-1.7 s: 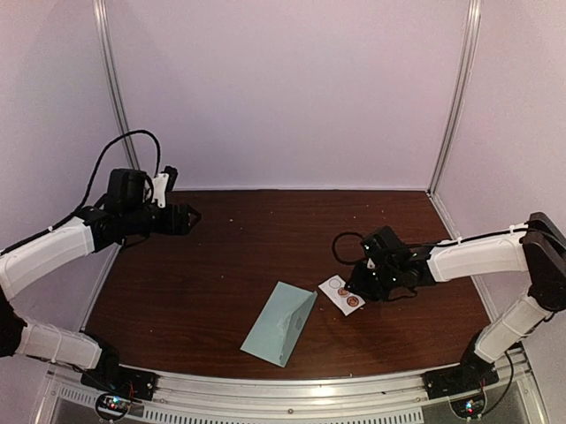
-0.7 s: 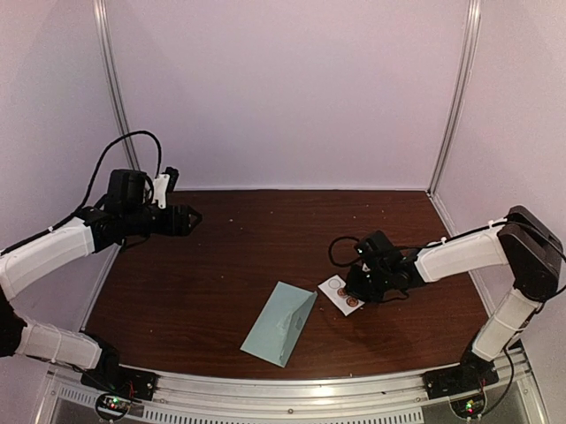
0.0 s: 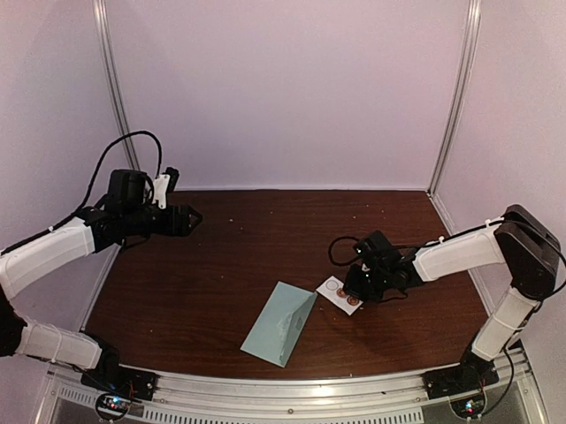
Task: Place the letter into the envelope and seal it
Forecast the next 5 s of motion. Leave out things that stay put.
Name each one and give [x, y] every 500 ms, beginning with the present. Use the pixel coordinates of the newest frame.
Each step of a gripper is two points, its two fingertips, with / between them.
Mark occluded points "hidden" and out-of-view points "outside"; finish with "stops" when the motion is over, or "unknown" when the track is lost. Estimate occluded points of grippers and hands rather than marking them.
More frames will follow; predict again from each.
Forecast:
white sticker sheet: [340, 295] [339, 279] [337, 270] [334, 275] [330, 275] [329, 275] [328, 273] [330, 267] [333, 273] [333, 278] [333, 278]
round red seal sticker: [342, 293] [341, 278] [339, 269] [336, 273] [333, 274] [332, 274] [332, 272] [337, 269] [344, 264] [346, 265] [346, 269]
robot's left gripper: [179, 216]/[201, 218] [182, 219]/[203, 222] [216, 229]/[232, 233] [287, 257]/[299, 262] [307, 264]/[314, 265] [313, 264]/[315, 264] [315, 263]/[315, 263] [318, 257]/[318, 257] [315, 250]/[324, 252] [276, 249]/[290, 253] [270, 286]/[285, 287]
robot's right gripper: [347, 290]/[347, 290] [344, 272]/[344, 272] [343, 261]/[343, 261] [340, 268]/[340, 268] [337, 269]/[337, 269] [336, 270]/[336, 270] [337, 269]/[337, 269] [342, 265]/[342, 265] [350, 262]/[350, 262] stops

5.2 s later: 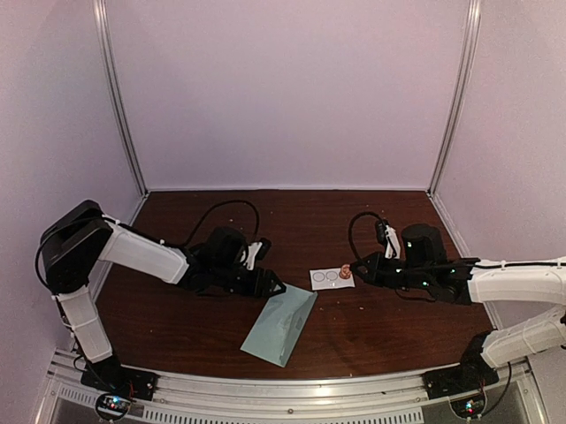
round red seal sticker: [346, 270] [346, 270] [346, 270] [348, 269] [349, 271] [343, 281] [326, 300] [304, 313] [287, 321] [283, 326] [282, 328]
robot's left gripper: [270, 289]/[285, 290] [277, 287]/[292, 289] [297, 295]/[311, 298] [297, 284]/[309, 290] [278, 314]/[282, 322] [284, 340]/[287, 345] [282, 346]/[284, 348] [276, 348]/[277, 350] stops
robot's right gripper: [351, 267]/[351, 267] [351, 267]/[351, 267] [352, 268]/[352, 268] [354, 265]/[354, 265] [355, 269]/[355, 269] [350, 275]/[350, 275] [334, 291]/[334, 291] [309, 311]/[309, 311] [289, 318]/[289, 318] [285, 322]/[285, 322] [286, 325]/[286, 325]

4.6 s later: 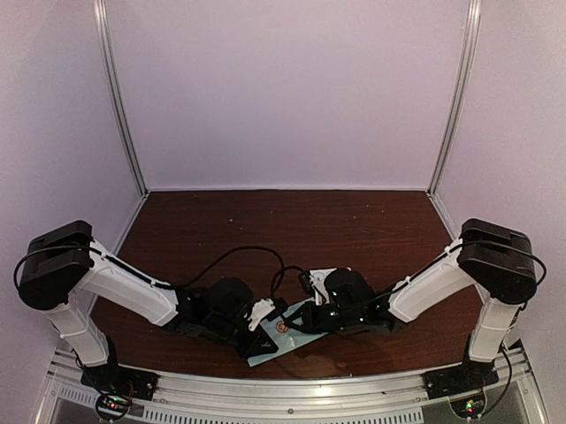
robot's left gripper: [276, 349]/[276, 350] [276, 349]/[276, 350] [276, 350]/[276, 350] [276, 349]/[276, 350] [278, 338]/[279, 339] [286, 326]/[286, 326] [281, 329]/[281, 329] stops

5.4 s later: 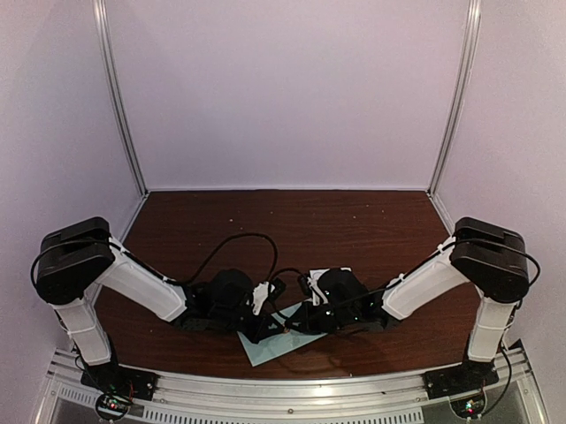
robot's left gripper: [282, 329]/[282, 329] [284, 328]/[284, 328] [284, 331]/[284, 331] [280, 333]/[280, 333] [280, 332]/[280, 332] [277, 333]/[277, 333] [279, 343]/[279, 343] [280, 343]/[280, 343] [280, 343]/[280, 343] [279, 342]/[279, 342] [274, 337]/[276, 338]
robot's right gripper: [287, 324]/[287, 324] [287, 324]/[287, 324] [287, 324]/[287, 324] [285, 326]/[285, 326] [284, 329]/[284, 329] [286, 329]/[286, 329] [287, 330]/[287, 330] [280, 329]/[280, 329] [288, 330]/[288, 330] [295, 330]/[295, 330] [305, 330]/[305, 330]

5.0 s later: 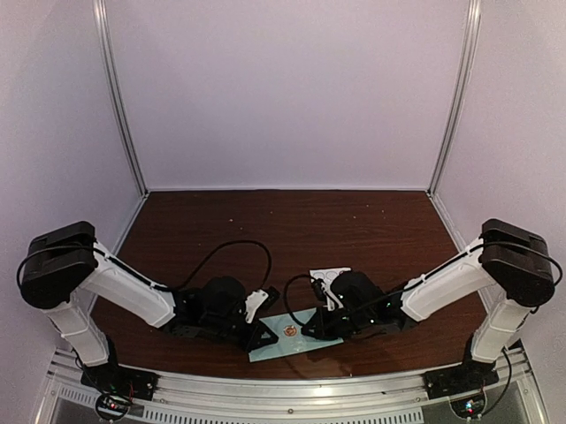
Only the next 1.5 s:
robot's left gripper: [276, 338]/[277, 339] [260, 264]/[281, 272] [218, 210]/[238, 209] [110, 227]/[134, 219]
robot's right gripper: [303, 330]/[303, 330] [305, 286]/[330, 286] [359, 221]/[386, 227] [445, 213]/[471, 225]

